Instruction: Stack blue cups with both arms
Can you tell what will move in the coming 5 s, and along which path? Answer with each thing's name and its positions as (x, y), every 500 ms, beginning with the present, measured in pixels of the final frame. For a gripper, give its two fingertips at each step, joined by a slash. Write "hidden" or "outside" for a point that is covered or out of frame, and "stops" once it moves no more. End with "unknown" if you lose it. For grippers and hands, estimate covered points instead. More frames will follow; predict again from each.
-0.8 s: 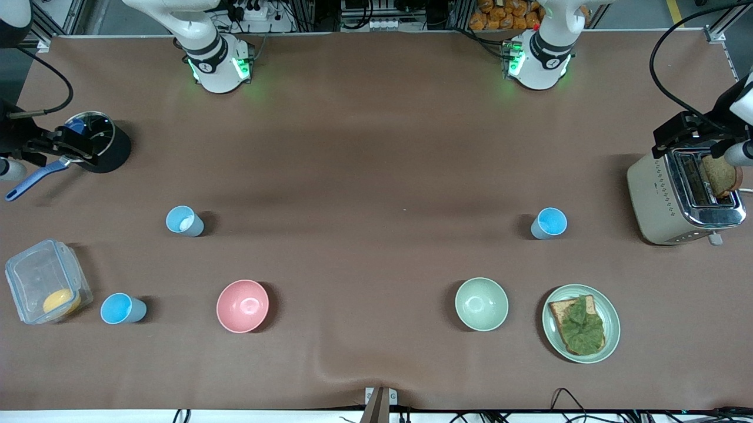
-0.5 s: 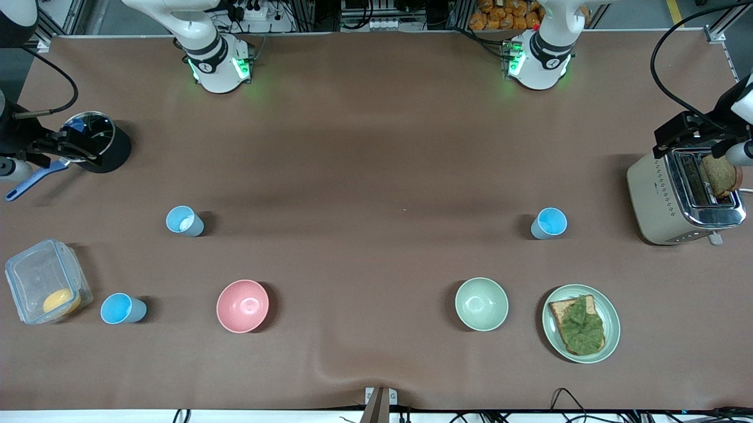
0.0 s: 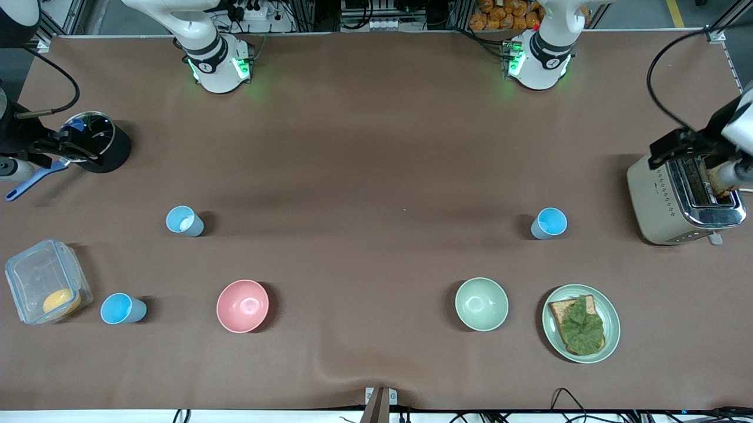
light blue cup: (185, 221) (185, 221) (185, 221) (185, 221) (185, 221) (188, 221) (193, 221) (220, 218) hidden hidden hidden
blue cup: (548, 223) (548, 223) (548, 223) (548, 223) (548, 223) (548, 226) (548, 230) (556, 235) (559, 235) (524, 231) (480, 221)
robot's left gripper: (653, 165)/(704, 164) (606, 211)/(648, 210) (566, 219)/(601, 217) (552, 227)/(585, 226) (544, 226)/(575, 225) (539, 226)/(562, 225) (551, 228)/(552, 228) (568, 237)/(569, 237) (574, 235)/(576, 235) (541, 234)/(542, 234) (491, 220)/(492, 219)
robot's right gripper: (53, 165)/(101, 162) (54, 164)/(102, 162) (105, 182)/(149, 176) (162, 204)/(197, 198) (178, 216)/(210, 211) (187, 216)/(211, 212) (199, 213)/(201, 212) (217, 210)/(219, 210) (300, 192)/(302, 191) (339, 199)/(340, 199) (342, 201)/(350, 201)

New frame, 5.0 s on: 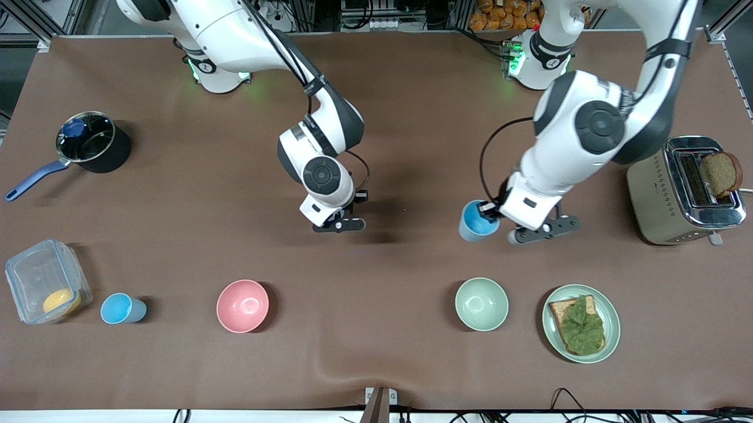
blue cup: (479, 221) (445, 210) (390, 191) (345, 192) (330, 193) (328, 198) stops
robot's left gripper: (490, 219)/(491, 219) (454, 206)/(455, 206) (406, 184)/(407, 184) (351, 187)/(352, 187) (339, 188)/(340, 187) (340, 190)/(341, 189) (344, 200)/(369, 190) (495, 209)/(539, 198) (582, 192)/(630, 185) (593, 176)/(641, 171) (603, 167)/(653, 163)
robot's right gripper: (342, 201)/(350, 201) (323, 203)/(354, 202) (257, 208)/(294, 208) (203, 213)/(241, 216) (149, 210)/(189, 212) (71, 178)/(112, 185) (49, 168)/(93, 171) (46, 175)/(91, 177) (49, 175)/(94, 177) stops

